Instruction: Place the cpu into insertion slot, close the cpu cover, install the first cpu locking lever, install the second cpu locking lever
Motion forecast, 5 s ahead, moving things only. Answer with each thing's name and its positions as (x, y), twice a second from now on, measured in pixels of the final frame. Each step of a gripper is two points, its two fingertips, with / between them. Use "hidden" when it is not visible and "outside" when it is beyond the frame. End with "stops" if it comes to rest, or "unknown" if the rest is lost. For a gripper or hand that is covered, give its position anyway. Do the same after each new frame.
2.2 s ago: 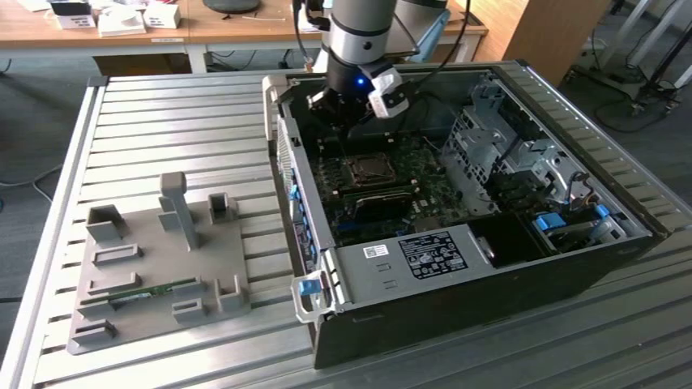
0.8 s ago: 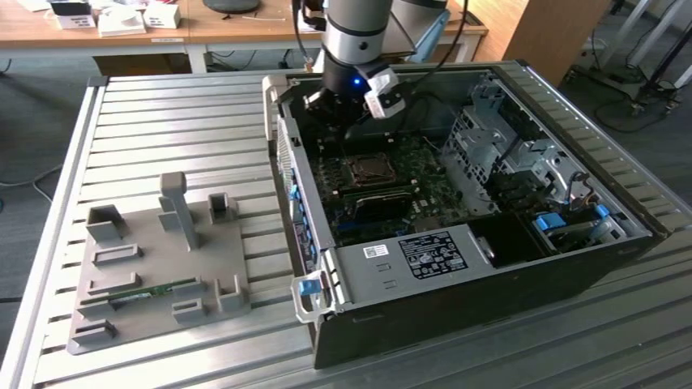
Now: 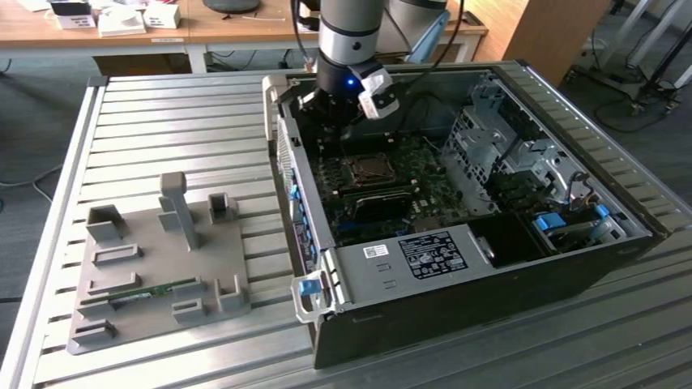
gripper: (335, 141)/(335, 141) (332, 142)/(332, 142) (331, 141)/(331, 141) (330, 140)/(330, 140) (331, 140)/(331, 140) (333, 140)/(333, 140) (335, 139)/(335, 139) (339, 139)/(338, 139) (342, 138)/(342, 138) (345, 138)/(345, 138) (348, 137)/(348, 137)

